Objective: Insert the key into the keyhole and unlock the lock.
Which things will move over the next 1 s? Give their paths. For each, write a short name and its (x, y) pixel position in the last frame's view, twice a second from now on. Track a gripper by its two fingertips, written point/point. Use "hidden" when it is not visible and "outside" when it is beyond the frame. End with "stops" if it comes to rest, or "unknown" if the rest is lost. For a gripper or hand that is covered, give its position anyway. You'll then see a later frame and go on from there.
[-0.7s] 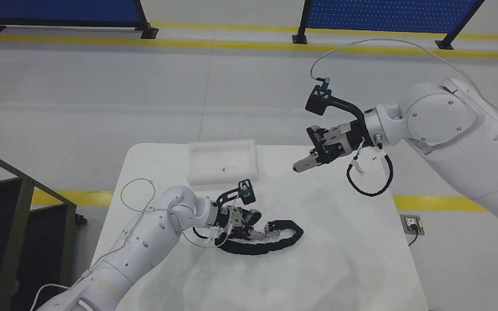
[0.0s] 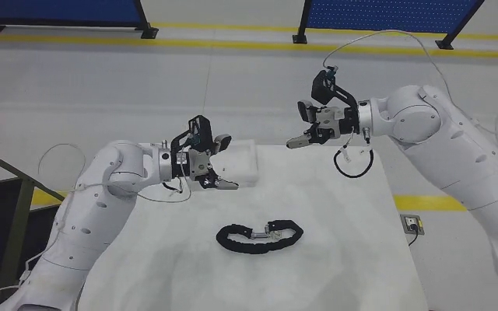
robot's left gripper: (229, 138)/(239, 187) (212, 88)/(225, 137) (204, 83)/(215, 136)
robot's right gripper: (288, 148)/(296, 111) (301, 132)/(307, 92) (300, 130)/(306, 90)

